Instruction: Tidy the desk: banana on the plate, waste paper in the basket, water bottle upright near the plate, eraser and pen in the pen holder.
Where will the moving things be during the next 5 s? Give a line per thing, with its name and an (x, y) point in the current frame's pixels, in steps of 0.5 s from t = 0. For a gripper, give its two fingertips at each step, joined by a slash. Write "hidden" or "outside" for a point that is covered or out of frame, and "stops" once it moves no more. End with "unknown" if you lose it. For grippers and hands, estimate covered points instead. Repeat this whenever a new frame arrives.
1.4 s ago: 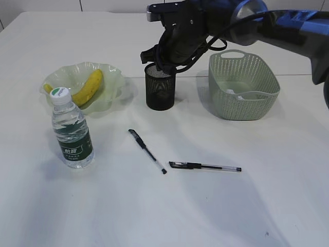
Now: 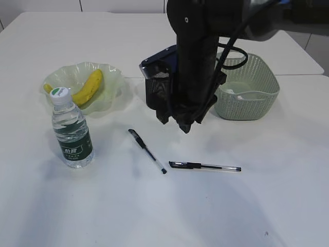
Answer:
black and clear pen: (205, 167) (205, 167) (205, 167) (205, 167) (205, 167) (205, 167) (205, 168) (206, 174) (201, 163) (193, 140) (185, 100)
robot's right gripper: (185, 129)/(195, 121) (204, 166)/(210, 155) (205, 158)/(209, 147) (192, 161)/(194, 148) (191, 170)/(193, 156) (192, 172)/(193, 159) (193, 179)/(194, 166) (192, 178)/(193, 170) (190, 180)/(191, 178) (182, 141)/(183, 139) (165, 86)/(166, 84)

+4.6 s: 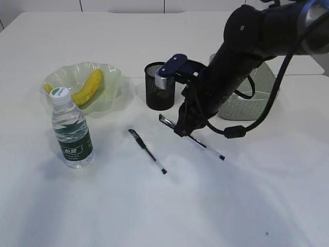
black and clear pen: (192, 137) (184, 95) (175, 52) (166, 37) (158, 46) (156, 56) (158, 64) (164, 82) hidden hidden hidden
robot's right gripper: (180, 134)/(181, 132) (165, 78)/(167, 77) (175, 35)/(177, 34) (159, 31)/(161, 30) (153, 34)/(155, 34) (154, 45)/(156, 44) (150, 49)/(159, 48) (148, 45)/(159, 43) (139, 26)/(151, 24) (150, 61)/(161, 57) (150, 100)/(161, 94)

